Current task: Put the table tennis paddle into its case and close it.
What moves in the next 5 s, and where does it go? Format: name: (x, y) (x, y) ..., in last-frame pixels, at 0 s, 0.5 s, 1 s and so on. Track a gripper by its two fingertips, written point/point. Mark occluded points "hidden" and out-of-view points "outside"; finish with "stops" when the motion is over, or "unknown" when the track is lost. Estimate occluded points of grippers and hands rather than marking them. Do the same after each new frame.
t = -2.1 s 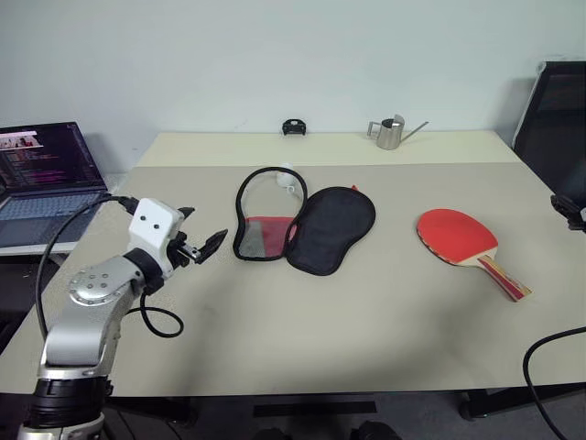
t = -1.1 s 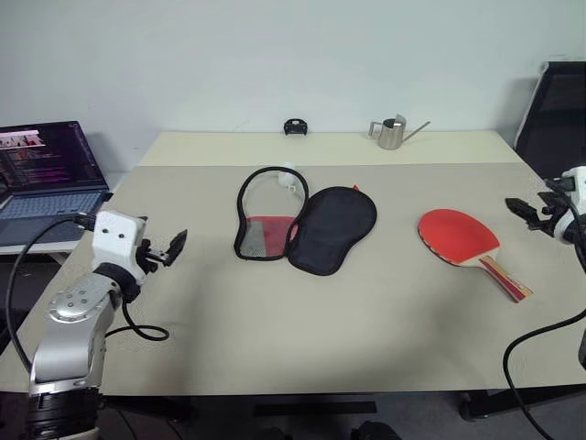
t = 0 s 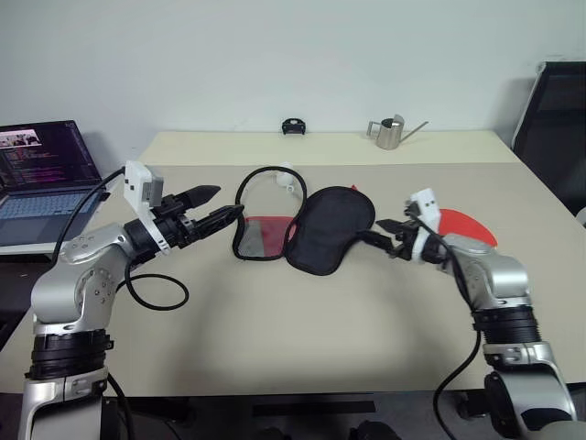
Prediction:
red and black paddle case: (301, 223) (301, 223) (301, 223) (300, 223) (296, 224) (298, 232) (312, 240) (325, 239) (331, 237) stops
white and yellow zipper charm: (286, 176) (286, 176) (286, 176) (285, 176) (281, 177) (282, 182) (292, 188) (297, 190) stops
left gripper: (221, 188)/(244, 206) (222, 189)/(245, 209) (219, 190)/(242, 210) (217, 192)/(240, 213) (219, 197)/(241, 218) (227, 201)/(248, 223) (239, 204)/(258, 228) (250, 205)/(268, 230) (259, 205)/(277, 230) (270, 205)/(286, 231) (306, 209)/(319, 240)
right gripper: (355, 234)/(375, 222) (339, 244)/(359, 229) (329, 248)/(351, 229) (321, 252)/(342, 233) (323, 258)/(332, 250) (332, 269)/(337, 264) (359, 274)/(363, 269) (378, 267)/(381, 261) (387, 257)/(391, 250) (407, 230)/(421, 216) (450, 240)/(468, 229)

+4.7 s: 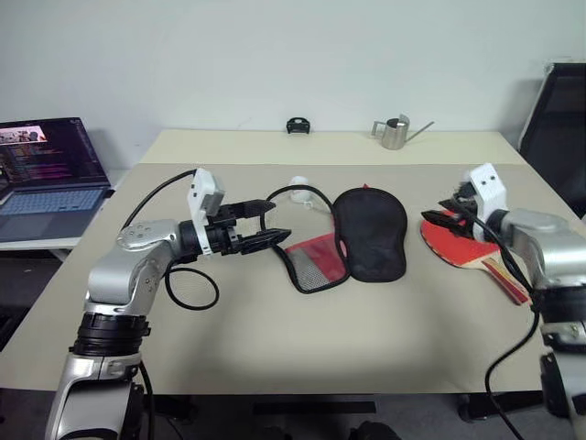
red table tennis paddle: (464, 245) (464, 245) (464, 245) (464, 245) (456, 212) (413, 191) (372, 205) (363, 215) (365, 220) stops
left gripper: (277, 204)/(292, 231) (326, 212)/(337, 246) (336, 214)/(348, 250) (342, 217)/(353, 255) (303, 214)/(317, 246) (282, 214)/(298, 244) (284, 213)/(301, 244) stops
right gripper: (421, 214)/(439, 203) (470, 258)/(488, 247) (474, 265)/(492, 249) (477, 270)/(493, 251) (465, 241)/(478, 228) (420, 225)/(429, 217) (378, 238)/(387, 231) (370, 247)/(379, 240) (372, 252)/(381, 244) stops

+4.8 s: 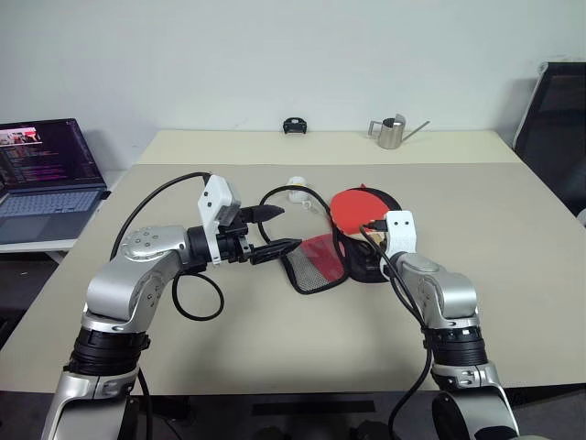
red table tennis paddle: (362, 223) (365, 223) (369, 224) (371, 225) (371, 225) (371, 225) (371, 225) (372, 225) (380, 224) stops
red and black paddle case: (331, 237) (331, 237) (331, 237) (331, 237) (331, 237) (331, 237) (331, 237) (335, 236) (354, 231) (380, 232) (376, 232)
white and yellow zipper charm: (298, 190) (298, 190) (298, 190) (298, 190) (298, 190) (298, 190) (298, 190) (300, 189) (310, 188) (308, 187) (305, 188)
left gripper: (285, 210)/(302, 241) (284, 210)/(302, 240) (283, 209)/(301, 240) (279, 211)/(298, 240) (261, 219)/(281, 243) (244, 227)/(264, 247) (243, 232)/(264, 248) (260, 227)/(280, 243) (301, 215)/(324, 234) (366, 196)/(389, 214) (332, 190)/(353, 211)
right gripper: (370, 253)/(380, 246) (367, 252)/(382, 244) (364, 250)/(385, 243) (361, 247)/(389, 238) (376, 242)/(402, 229) (391, 236)/(416, 220) (389, 225)/(409, 203) (390, 223)/(410, 200) (398, 222)/(417, 199) (422, 223)/(445, 203) (413, 229)/(438, 213)

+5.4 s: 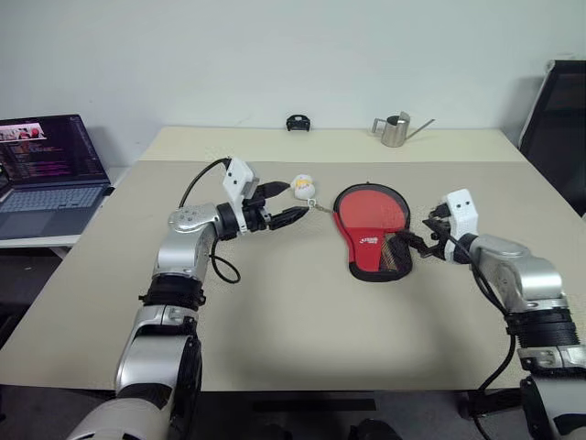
red table tennis paddle: (375, 224) (370, 224) (363, 223) (361, 224) (361, 226) (352, 246) (354, 271) (363, 286) (372, 294) stops
red and black paddle case: (374, 231) (370, 230) (363, 229) (361, 230) (361, 232) (352, 253) (353, 279) (364, 295) (375, 305) stops
white and yellow zipper charm: (303, 188) (300, 188) (294, 190) (292, 190) (293, 191) (299, 197) (307, 212) (311, 225) (317, 234) stops
left gripper: (291, 185)/(309, 208) (293, 182)/(312, 206) (293, 187)/(311, 212) (277, 205)/(294, 232) (260, 226)/(275, 254) (266, 246)/(274, 277) (273, 267)/(275, 303) (280, 280)/(277, 319) (285, 288)/(279, 329) (286, 288)/(281, 330) (287, 285)/(285, 326)
right gripper: (396, 233)/(422, 221) (386, 238)/(408, 223) (379, 236)/(399, 215) (375, 241)/(389, 227) (373, 247)/(377, 241) (361, 268)/(365, 262) (362, 296)/(366, 290) (375, 312)/(378, 306) (389, 321)/(392, 314) (387, 313)/(392, 307) (387, 298)/(409, 287)

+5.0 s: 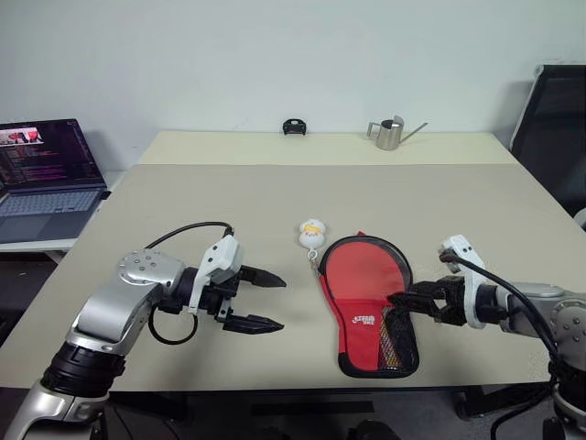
white and yellow zipper charm: (312, 234) (312, 234) (312, 234) (312, 234) (312, 234) (315, 233) (312, 232) (299, 232) (303, 230) (330, 225) (337, 227)
left gripper: (287, 285)/(285, 326) (265, 247)/(274, 282) (256, 218)/(273, 247) (274, 219)/(292, 243) (292, 220)/(311, 240) (306, 225)/(321, 238) (308, 231)/(316, 238) (294, 233)/(301, 238) (298, 231)/(306, 237) (323, 223)/(331, 230) (330, 225)/(336, 233)
right gripper: (387, 298)/(409, 287) (367, 280)/(390, 263) (349, 267)/(372, 247) (344, 275)/(366, 254) (339, 282)/(360, 260) (335, 287)/(356, 265) (332, 289)/(353, 268) (331, 289)/(353, 268) (332, 288)/(355, 267) (332, 283)/(357, 264) (331, 282)/(356, 265)

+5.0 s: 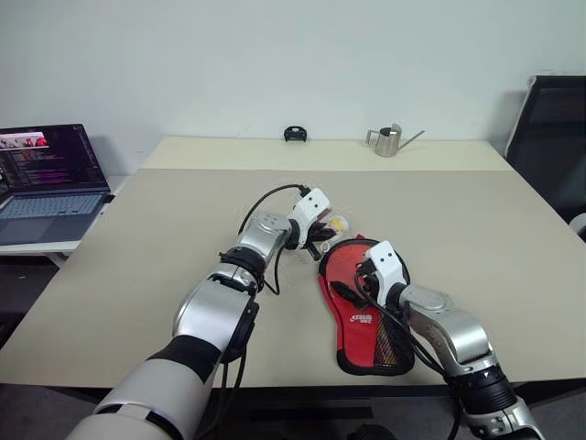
white and yellow zipper charm: (337, 227) (346, 225) hidden hidden hidden hidden (355, 225) (358, 225) (363, 223) stops
left gripper: (330, 225)/(336, 233) (341, 225)/(347, 230) (354, 221)/(360, 227) (367, 222)/(373, 228) (381, 222)/(386, 228) (359, 210)/(371, 221) (339, 190)/(357, 205) (311, 215)/(324, 239) (342, 247)/(352, 280) (357, 247)/(373, 281) (370, 262)/(383, 296)
right gripper: (331, 282)/(356, 265) (339, 287)/(364, 273) (342, 295)/(369, 281) (341, 301)/(369, 288) (341, 307)/(369, 294) (338, 300)/(366, 288) (337, 293)/(363, 279) (356, 281)/(382, 267) (382, 288)/(406, 273) (407, 284)/(430, 266) (409, 277)/(431, 257)

